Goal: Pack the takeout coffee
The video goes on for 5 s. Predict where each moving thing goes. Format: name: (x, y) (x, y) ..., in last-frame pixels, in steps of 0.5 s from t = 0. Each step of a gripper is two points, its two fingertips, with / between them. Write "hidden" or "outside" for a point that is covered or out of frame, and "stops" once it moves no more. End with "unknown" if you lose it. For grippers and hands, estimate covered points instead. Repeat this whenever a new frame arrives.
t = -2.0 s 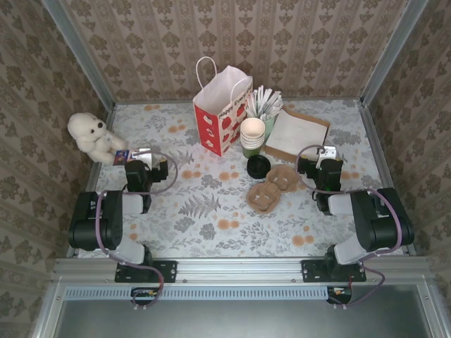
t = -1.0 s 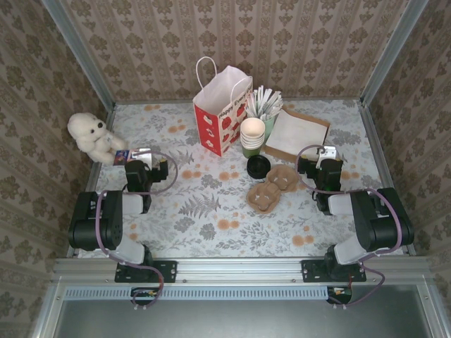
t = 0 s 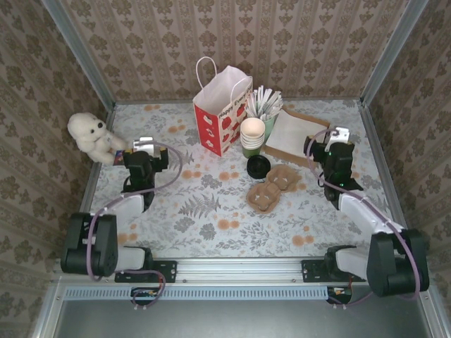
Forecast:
green paper cup: (252, 132) (252, 132) (252, 132) (252, 132) (252, 132) (251, 132) (252, 130) (253, 120) (246, 131) (234, 157) (225, 178)
robot's left gripper: (133, 150)/(159, 149) (136, 154)/(161, 144) (149, 168)/(171, 157) (151, 172)/(172, 160) (153, 173)/(173, 161) (153, 173)/(174, 162) (154, 174)/(175, 162) (153, 173)/(174, 161) (158, 162)/(177, 150) (167, 163)/(185, 152) (174, 179)/(193, 167)
robot's right gripper: (312, 138)/(339, 142) (290, 125)/(310, 134) (255, 126)/(271, 130) (260, 128)/(268, 130) (261, 128)/(266, 129) (262, 130)/(264, 130) (262, 128)/(263, 128) (265, 119)/(266, 119) (263, 116)/(264, 116) (236, 167)/(237, 167) (236, 170)/(236, 170)

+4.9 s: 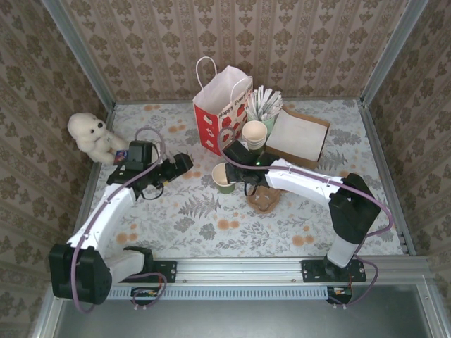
robot's left gripper: (172, 176)/(190, 164) (175, 187)/(195, 175) (176, 186)/(197, 175) (177, 185)/(198, 173) (179, 180)/(199, 169) (178, 180)/(198, 169) (178, 179)/(198, 168) (177, 179)/(197, 168) (177, 180)/(197, 169) stops
robot's right gripper: (235, 170)/(236, 170) (236, 171)/(238, 171) (233, 173)/(242, 171) (252, 157)/(268, 157) (248, 168)/(259, 164) (244, 164)/(253, 159) (243, 159)/(253, 154) (261, 156)/(273, 157) (268, 163)/(277, 163) (264, 160)/(271, 160) (263, 162)/(270, 162)

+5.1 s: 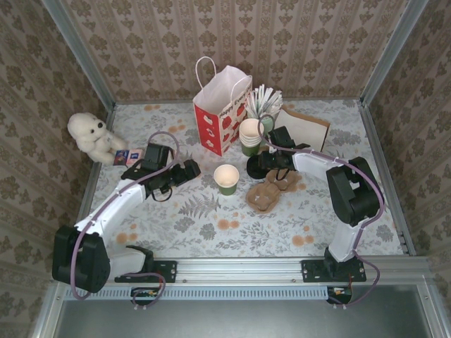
black plastic lid: (259, 165) (260, 160) (255, 158) (242, 153) (231, 143) (225, 141) (223, 137) (221, 138) (221, 138) (223, 136) (224, 134)
robot's left gripper: (176, 182)/(196, 172) (176, 182)/(196, 171) (178, 175)/(198, 167) (194, 155)/(214, 152) (211, 147)/(226, 146) (217, 145)/(217, 145) (212, 136)/(212, 136) (213, 132)/(213, 132) (214, 132)/(214, 132) (214, 133)/(214, 133) (205, 132)/(214, 138)
robot's right gripper: (263, 162)/(270, 162) (267, 162)/(270, 162) (267, 160)/(269, 159) (255, 151)/(257, 150) (242, 138)/(245, 137) (237, 141)/(242, 139) (242, 137)/(265, 132) (222, 141)/(237, 135) (223, 138)/(230, 134) (225, 141)/(229, 139) (230, 136)/(233, 133)

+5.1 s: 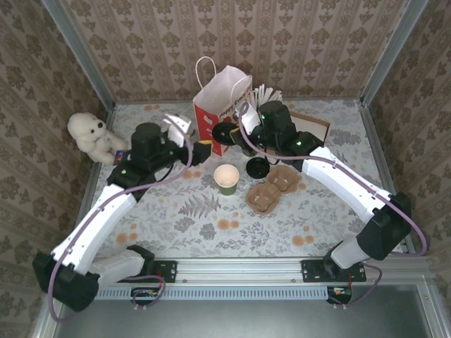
black plastic lid: (225, 133) (215, 141) (208, 149) (202, 155) (199, 158) (199, 160) (199, 159) (199, 155) (201, 157) (214, 168) (220, 171)
robot's left gripper: (195, 132)/(211, 142) (160, 132)/(182, 132) (168, 138)/(186, 139) (183, 148)/(192, 152) (188, 151)/(192, 154) (191, 156)/(193, 157) (192, 156)/(192, 156) (187, 151)/(187, 151) (191, 154)/(191, 154) (202, 167)/(202, 167) (211, 169)/(211, 169)
robot's right gripper: (232, 132)/(235, 129) (220, 132)/(220, 128) (209, 144)/(207, 142) (201, 154)/(199, 153) (198, 157)/(196, 156) (197, 158)/(195, 157) (198, 158)/(196, 157) (205, 181)/(202, 151) (223, 161)/(249, 154) (242, 163)/(265, 170) (242, 167)/(263, 176)

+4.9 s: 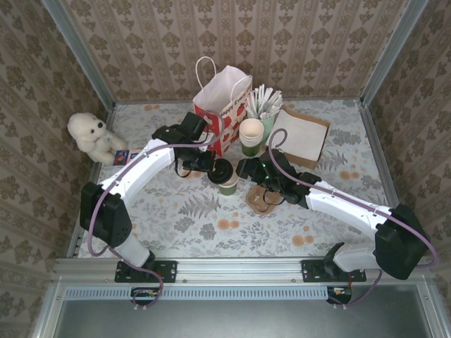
robot's left gripper: (210, 169)/(210, 169) (212, 170)/(212, 170) (214, 172)/(214, 172) (216, 168)/(216, 168) (218, 170)/(218, 170) stops
robot's right gripper: (241, 167)/(262, 175) (241, 168)/(262, 177) (238, 169)/(258, 179) (236, 170)/(255, 179) (237, 169)/(255, 179) (244, 173)/(258, 181) (240, 178)/(252, 184) (240, 172)/(250, 178) (238, 174)/(246, 179) stops

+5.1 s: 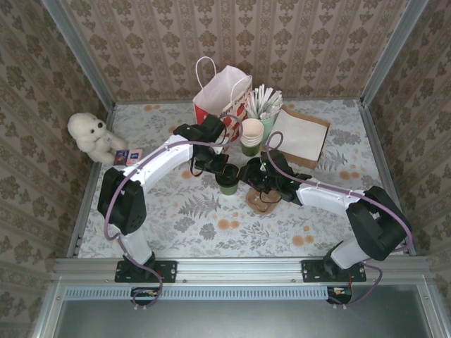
robot's right gripper: (239, 176)/(246, 180) (239, 175)/(248, 180) (228, 177)/(243, 179) (226, 182)/(242, 183) (226, 185)/(243, 184) (244, 171)/(259, 175) (239, 169)/(249, 176) (236, 171)/(245, 178) (234, 168)/(246, 176) (230, 172)/(241, 178) (230, 176)/(241, 180)

